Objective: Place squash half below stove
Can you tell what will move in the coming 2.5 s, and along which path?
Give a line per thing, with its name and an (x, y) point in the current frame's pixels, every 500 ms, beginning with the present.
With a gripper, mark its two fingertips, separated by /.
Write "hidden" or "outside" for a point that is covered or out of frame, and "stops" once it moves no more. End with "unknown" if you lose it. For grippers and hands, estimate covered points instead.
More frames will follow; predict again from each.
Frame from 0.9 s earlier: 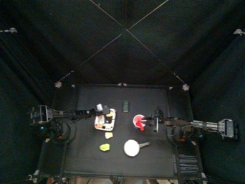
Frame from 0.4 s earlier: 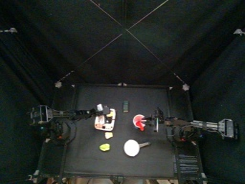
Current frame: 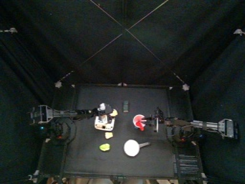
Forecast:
yellow squash half: (114, 113) (125, 110) (133, 106) stops
left gripper: (114, 117)/(112, 111) (126, 114)/(124, 107) (135, 110)/(132, 104) (136, 108)/(134, 102) stops
right gripper: (140, 122)/(141, 119) (143, 123)/(144, 119) (145, 123)/(146, 119) stops

